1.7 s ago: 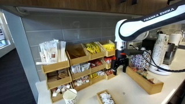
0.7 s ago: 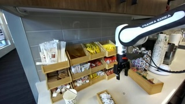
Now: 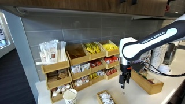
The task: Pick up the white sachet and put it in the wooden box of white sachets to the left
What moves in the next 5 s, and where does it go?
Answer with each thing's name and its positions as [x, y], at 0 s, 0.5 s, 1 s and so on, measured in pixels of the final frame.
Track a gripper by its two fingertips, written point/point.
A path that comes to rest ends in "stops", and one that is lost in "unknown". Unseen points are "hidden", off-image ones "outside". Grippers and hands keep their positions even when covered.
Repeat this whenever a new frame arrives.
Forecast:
gripper: [128, 83]/[123, 88] [128, 83]/[123, 88] [125, 85]/[122, 90] [124, 86]/[121, 90] [123, 86]/[120, 91] [124, 87]/[122, 91] [124, 89]/[123, 91] [124, 90]/[124, 91] [126, 89]/[124, 94] [125, 91]/[125, 93] [126, 91]/[124, 95]

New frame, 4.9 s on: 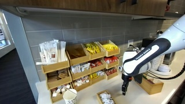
small white sachet: [124, 93] [124, 93] [123, 92] [123, 96] [123, 102] hidden [113, 103] [112, 103] hidden hidden [108, 102]
gripper: [125, 91]/[124, 94] [125, 92]/[124, 94] [125, 92]/[125, 93] [123, 95]/[123, 95] [126, 103]/[126, 103] outside [113, 103]/outside [111, 97]/outside [112, 96]/outside [110, 93]/[110, 103] [110, 92]/[109, 102]

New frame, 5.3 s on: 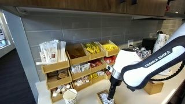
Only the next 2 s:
gripper: [110, 90]/[109, 99] [113, 90]/[111, 98] [114, 89]/[112, 97] [115, 74]/[113, 78] [121, 67]/[119, 70]

